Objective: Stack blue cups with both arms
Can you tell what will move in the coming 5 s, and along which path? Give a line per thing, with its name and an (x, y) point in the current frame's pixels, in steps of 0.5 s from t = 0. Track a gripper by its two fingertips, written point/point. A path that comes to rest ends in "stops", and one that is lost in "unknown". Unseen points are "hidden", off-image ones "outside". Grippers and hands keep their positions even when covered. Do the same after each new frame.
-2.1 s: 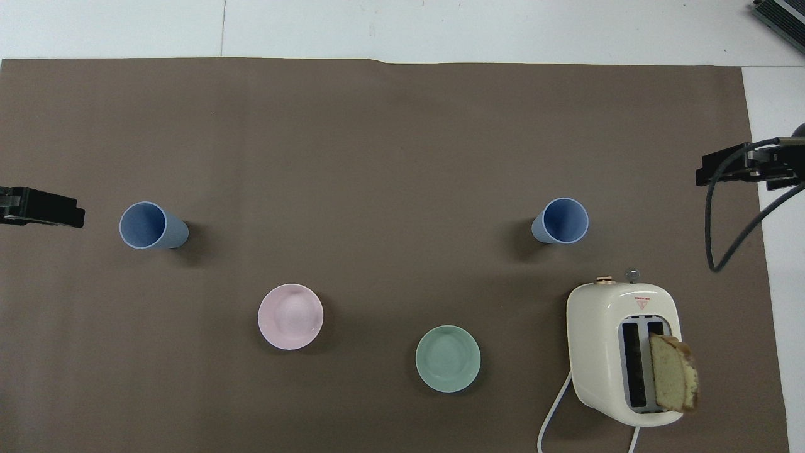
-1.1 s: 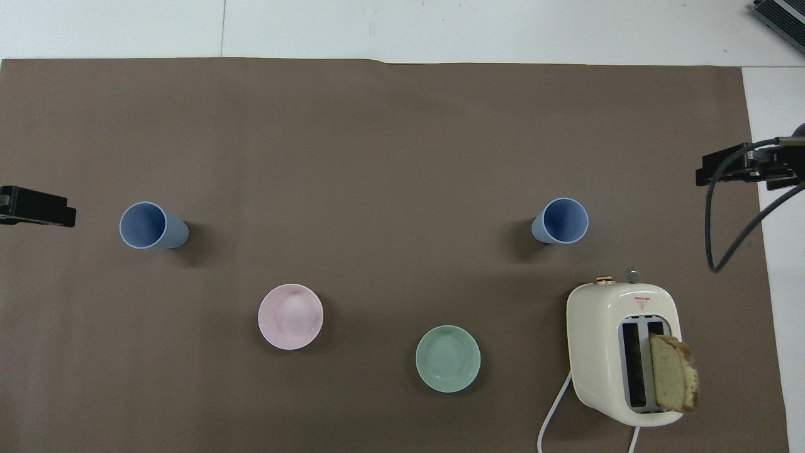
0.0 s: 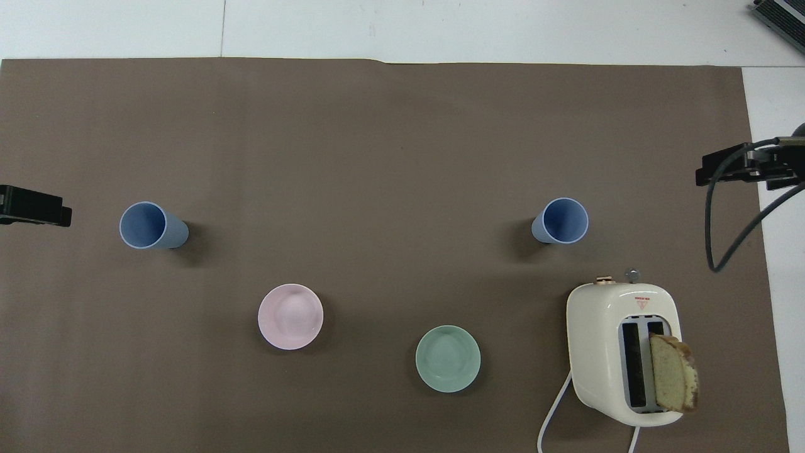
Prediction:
blue cup: (152, 226) (152, 226) (152, 226) (152, 226) (152, 226) (152, 226) (152, 226) (152, 226) (152, 226) (169, 203) (233, 189)
robot's left gripper: (57, 217)/outside (57, 217)/outside (58, 217)/outside (73, 222)/outside (59, 187)/outside (97, 209)/(43, 212) (127, 220)/(77, 222) (135, 225)/(86, 228) (124, 227)/(114, 228) (113, 208)/(111, 209) (220, 196)/(218, 197)

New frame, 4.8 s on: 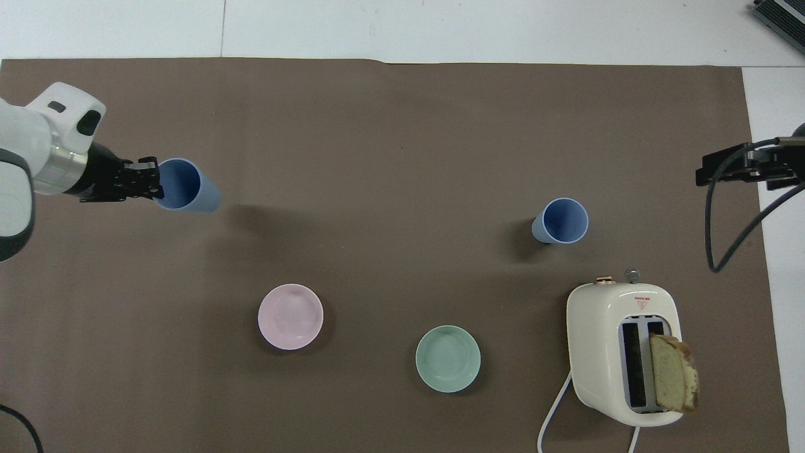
blue cup: (186, 185) (279, 193) (344, 206) (359, 221) stops
robot's left gripper: (150, 192)/(148, 193) (269, 197)/(267, 198) (326, 213)/(324, 214) (338, 227)/(336, 228) (339, 229)/(337, 230) (340, 230)/(338, 231) (350, 219)/(316, 233) (273, 192)/(223, 207) (173, 206)/(117, 209) (113, 212)/(45, 209) (77, 220)/(2, 218)
robot's right gripper: (768, 182)/(701, 178) (768, 182)/(701, 178) (768, 182)/(701, 178) (768, 182)/(701, 178) (770, 182)/(703, 178) (772, 182)/(705, 178) (768, 183)/(701, 179) (693, 182)/(638, 179) (632, 196)/(585, 196) (619, 211)/(574, 216) (610, 216)/(572, 222)

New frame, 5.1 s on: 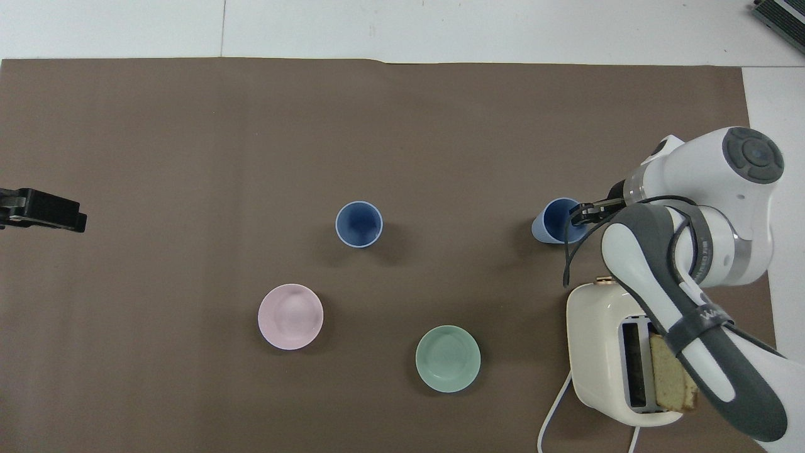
blue cup: (561, 221) (565, 220) (550, 192) (475, 184) (391, 195) (363, 210) (357, 217) (362, 223) (361, 222) (363, 217) (364, 215)
robot's right gripper: (605, 217)/(574, 222) (586, 219)/(583, 219) (574, 193)/(572, 193) (498, 188)/(496, 187) (417, 204)/(414, 204) (379, 226)/(376, 226) (384, 222)/(382, 222) (389, 229)/(386, 228) (388, 228)/(385, 228) (390, 223)/(387, 223) (389, 219)/(387, 218)

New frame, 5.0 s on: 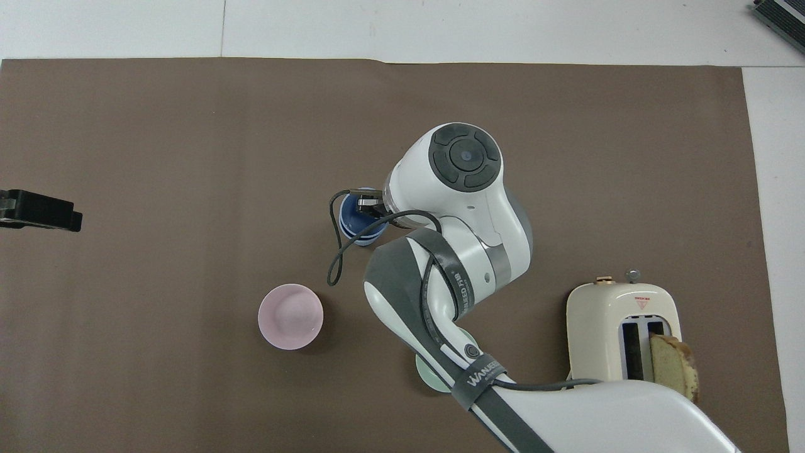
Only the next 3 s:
robot's right gripper: (389, 218)/(387, 218) (407, 221)/(368, 216) (425, 219)/(376, 214) (516, 190)/(466, 188) (617, 177)/(561, 172) (700, 186)/(636, 178) (752, 196)/(684, 190)

